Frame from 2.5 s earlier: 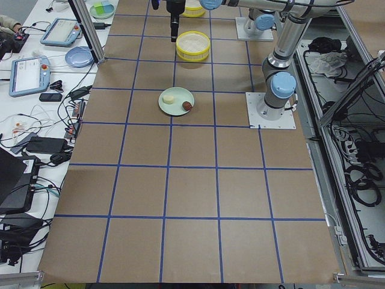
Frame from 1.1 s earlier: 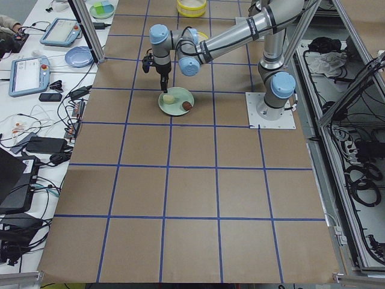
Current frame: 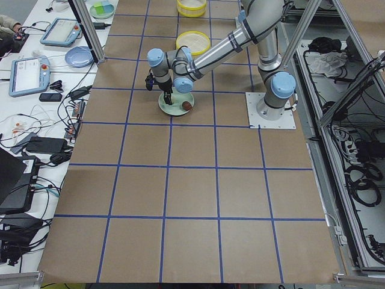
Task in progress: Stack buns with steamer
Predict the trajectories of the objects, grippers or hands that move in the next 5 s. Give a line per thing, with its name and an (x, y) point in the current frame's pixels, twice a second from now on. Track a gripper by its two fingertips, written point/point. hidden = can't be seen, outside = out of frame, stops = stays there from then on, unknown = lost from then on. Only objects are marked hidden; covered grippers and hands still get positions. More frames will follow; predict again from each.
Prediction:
pale yellow bun: (168, 99) (166, 94) (164, 89) (171, 64) (178, 41) (185, 42) (191, 43) (193, 44) (193, 45) hidden hidden
left gripper: (169, 104)/(168, 98) (168, 99)/(167, 93) (167, 94)/(166, 88) (174, 68)/(173, 63) (180, 44)/(180, 39) (187, 45)/(187, 40) (194, 46)/(194, 41) (192, 47)/(192, 42) (189, 47)/(189, 42) (181, 54)/(182, 50) (171, 67)/(171, 63)

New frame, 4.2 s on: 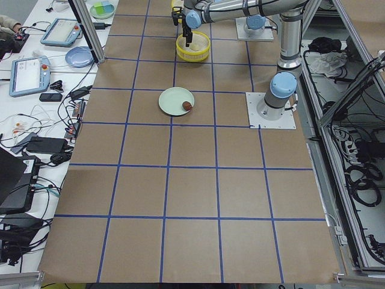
brown bun: (187, 106) (187, 106) (187, 106) (187, 106) (187, 106) (187, 106) (187, 106) (183, 102) (177, 92) (180, 66) (183, 49)
yellow steamer tier: (186, 3) hidden hidden (192, 31) (192, 34) stops
left gripper: (187, 47)/(188, 42) (177, 60)/(177, 55) (170, 75)/(170, 71) (169, 95)/(169, 90) (178, 103)/(178, 98) (183, 106)/(183, 101) (186, 109)/(186, 103) (182, 105)/(182, 100) (175, 95)/(175, 90) (179, 69)/(179, 65) (182, 52)/(183, 47)

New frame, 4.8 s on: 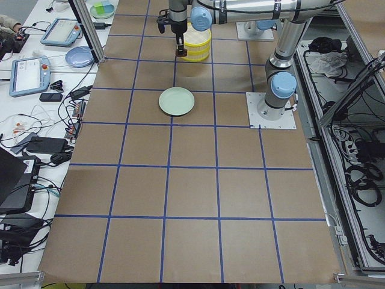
brown bun: (182, 52) (186, 44) (190, 36) (192, 30) (189, 33) (185, 36) stops
left gripper: (180, 55)/(180, 51) (185, 47)/(185, 42) (189, 39)/(190, 34) (193, 33)/(193, 28) (190, 34)/(190, 29) (187, 35)/(187, 31) (184, 36)/(184, 31) (181, 36)/(182, 32) (180, 36)/(180, 32) stops

